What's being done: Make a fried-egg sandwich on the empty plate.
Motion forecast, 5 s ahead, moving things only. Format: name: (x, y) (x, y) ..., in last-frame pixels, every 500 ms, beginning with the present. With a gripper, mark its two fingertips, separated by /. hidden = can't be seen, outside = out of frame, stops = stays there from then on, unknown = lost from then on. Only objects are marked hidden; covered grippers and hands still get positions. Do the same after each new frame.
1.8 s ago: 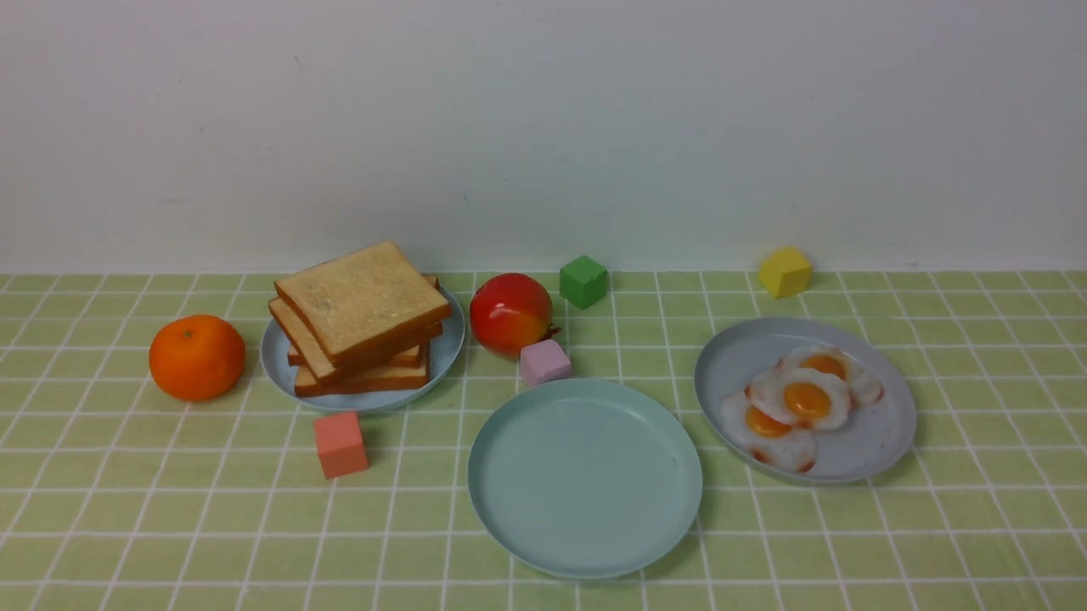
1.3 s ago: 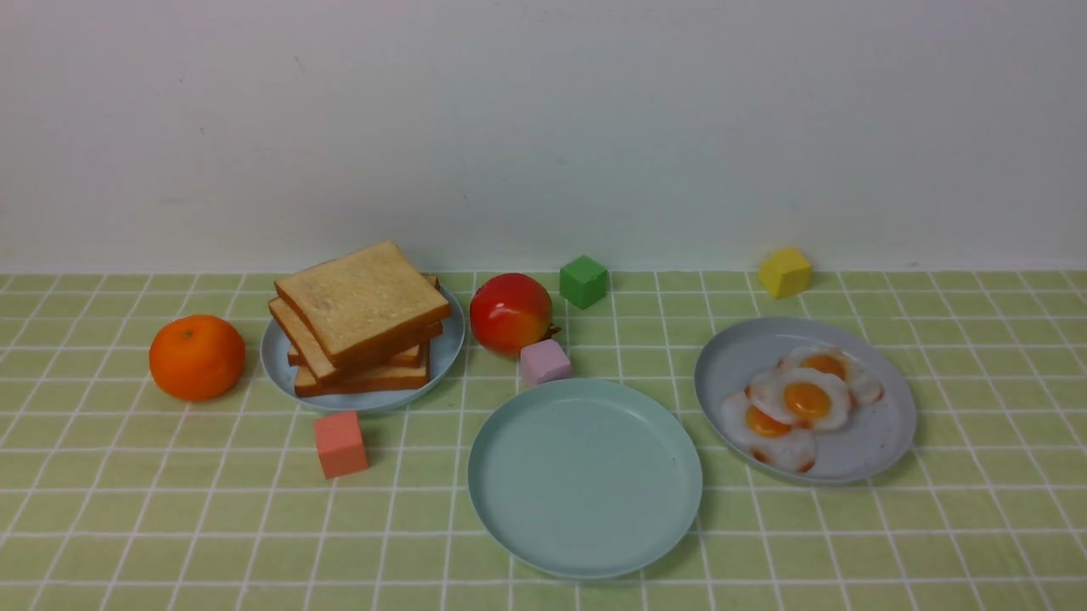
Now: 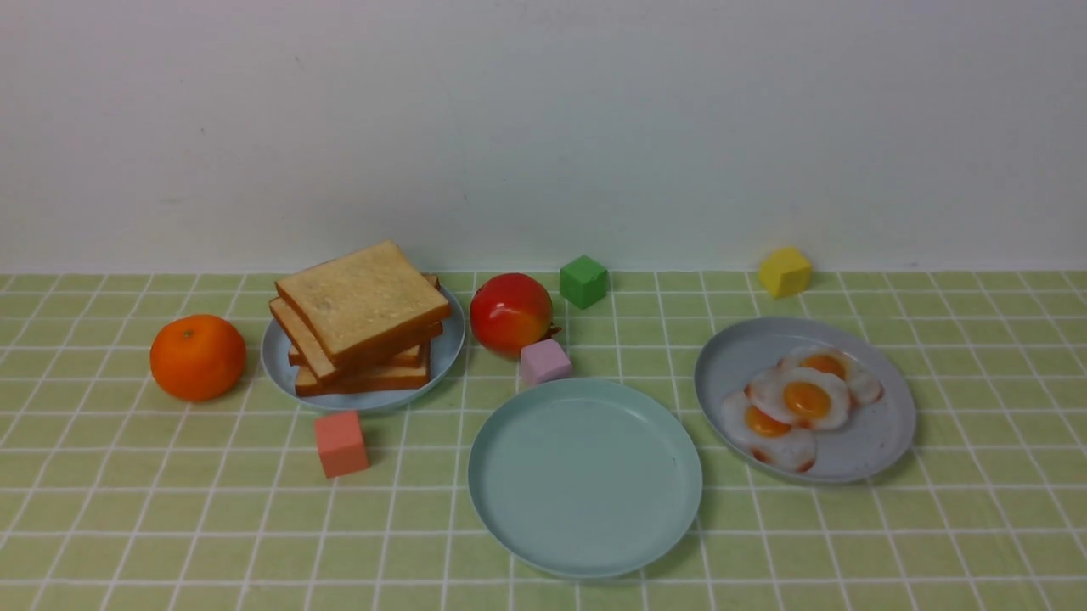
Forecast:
slice of toast: (362, 304) (362, 304) (362, 304) (362, 304) (362, 304) (365, 303) (420, 347) (510, 421) (581, 480) stops
robot's left gripper: outside (81, 272)/(118, 247) (231, 278)/(260, 256) (270, 302)/(308, 271) (290, 331)/(323, 304) (303, 317)/(318, 304) (319, 267)/(320, 266) (475, 367)/(476, 366) (494, 460)/(531, 444) (467, 331)/(511, 313) (594, 404)/(594, 404)
robot's right gripper: outside outside (1020, 409)/(1059, 418) (991, 398)/(1026, 405) (989, 402)/(1024, 410) (988, 407)/(1023, 415) (986, 418)/(1021, 425) (990, 400)/(1025, 407) (997, 377)/(1038, 385) (920, 369)/(960, 397) (878, 354)/(909, 400)

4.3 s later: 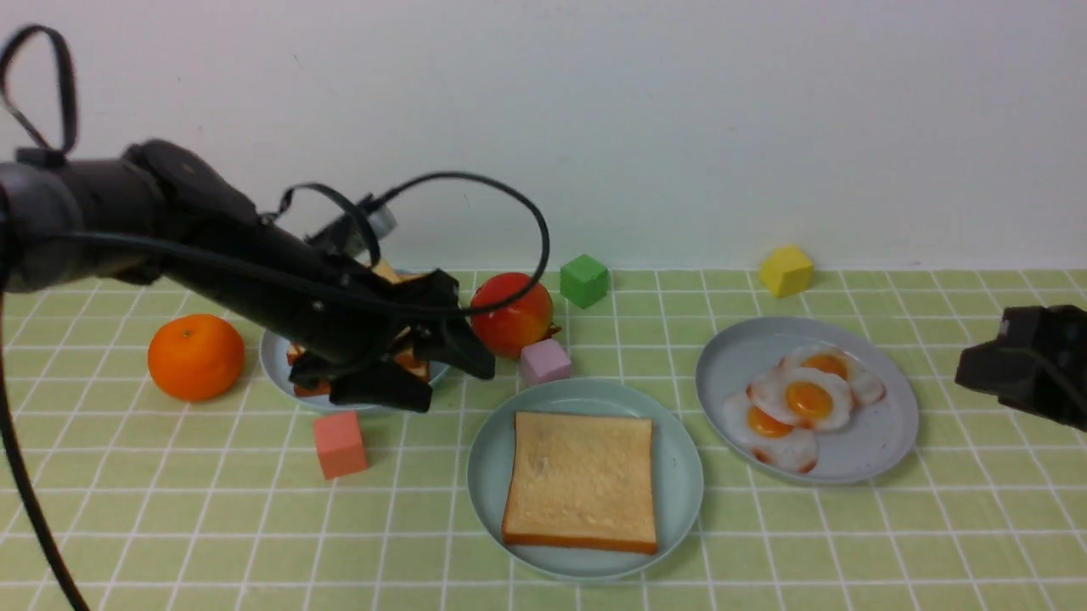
fried egg: (800, 399) (800, 399) (800, 399) (799, 398) (797, 396) (712, 372) (611, 420) (583, 462) stops
robot's left gripper: (437, 407)/(494, 377) (597, 410)/(599, 411) (593, 400)/(593, 400) (583, 411)/(583, 411) (578, 422)/(578, 422) (394, 356)/(394, 356) (299, 353)/(299, 353) (297, 320)/(299, 319) (277, 339)/(291, 328) (316, 396)/(339, 370) (312, 365)/(336, 339)
robot's right gripper: (961, 368)/(1001, 385) (900, 360)/(941, 402) (840, 359)/(863, 403) (839, 380)/(863, 423) (820, 421)/(824, 429) (807, 356)/(810, 363) (604, 462)/(610, 467) (625, 407)/(686, 415) (830, 370)/(910, 352) (766, 448)/(842, 414) (765, 448)/(842, 416)

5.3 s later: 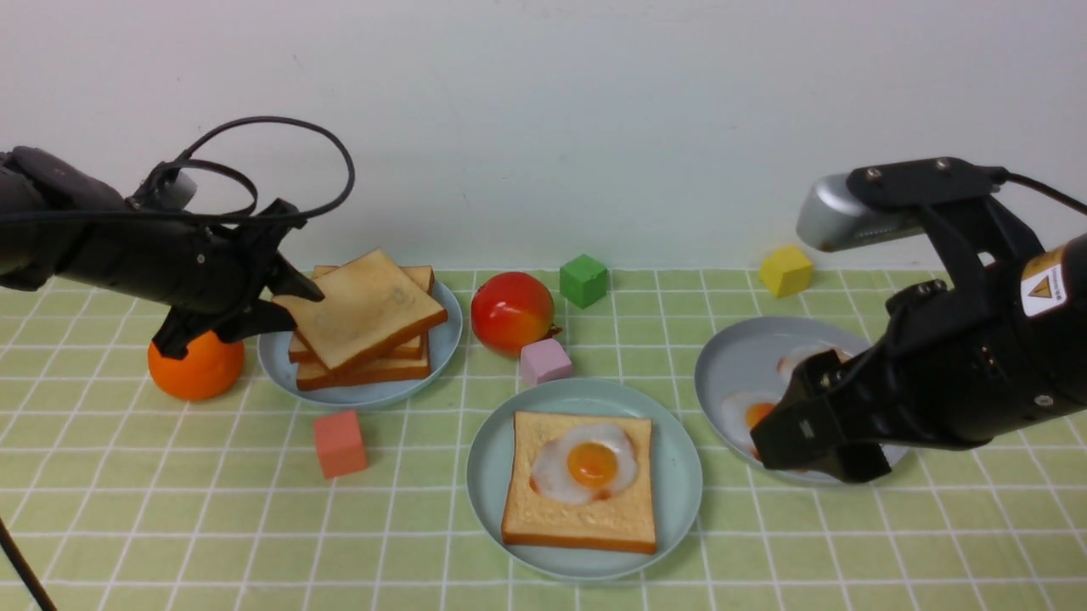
slice of toast: (358, 312) (358, 312) (361, 311) (375, 307) (405, 303) (449, 328) (514, 397) (579, 467) stops
robot's left gripper: (293, 318)/(317, 291) (279, 331)/(308, 307) (288, 342)/(315, 316) (298, 332)/(310, 321) (295, 299)/(301, 294) (428, 362)/(433, 358) (513, 420)/(519, 418) (502, 451)/(525, 441) (459, 415)/(516, 395) (370, 417)/(377, 415) (77, 479)/(77, 479)
robot's right gripper: (764, 449)/(842, 417) (762, 442)/(839, 411) (756, 428)/(833, 397) (757, 431)/(834, 400) (763, 445)/(840, 413) (832, 458)/(894, 429) (870, 451)/(870, 451) (868, 433)/(871, 432) (927, 387)/(931, 387) (1039, 515)/(1044, 513) (1042, 568)/(1048, 566)

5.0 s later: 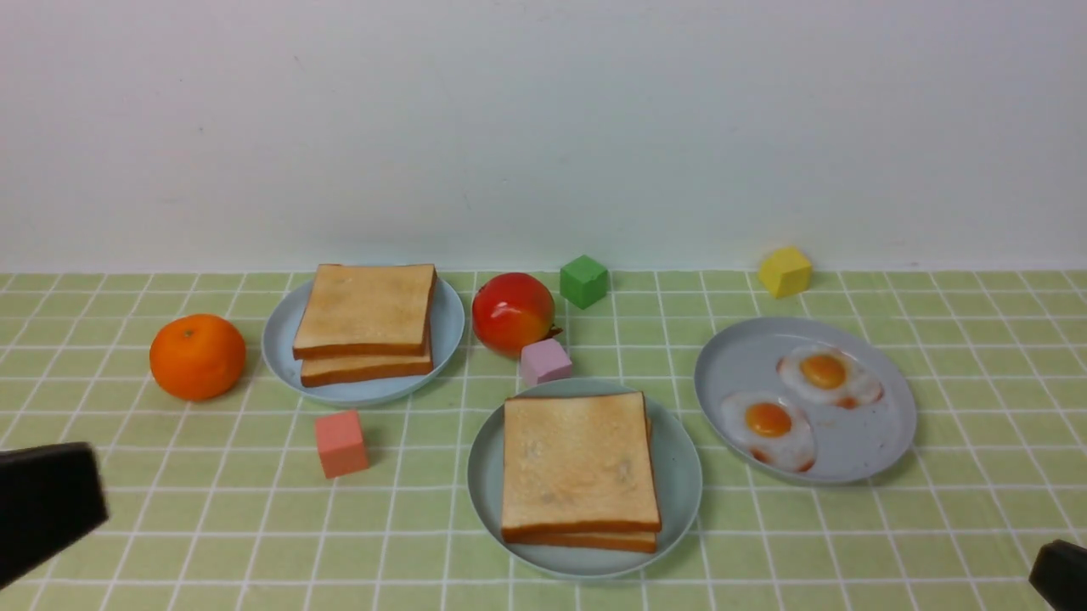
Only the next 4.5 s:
robot's left gripper: (106, 471)/(106, 471) outside outside outside outside stops
robot's right gripper: (1042, 568)/(1048, 566) (1041, 569)/(1049, 566) (1041, 570)/(1051, 566) (1040, 572)/(1053, 567) (1039, 574)/(1053, 568) (1043, 577)/(1057, 571) outside outside stops

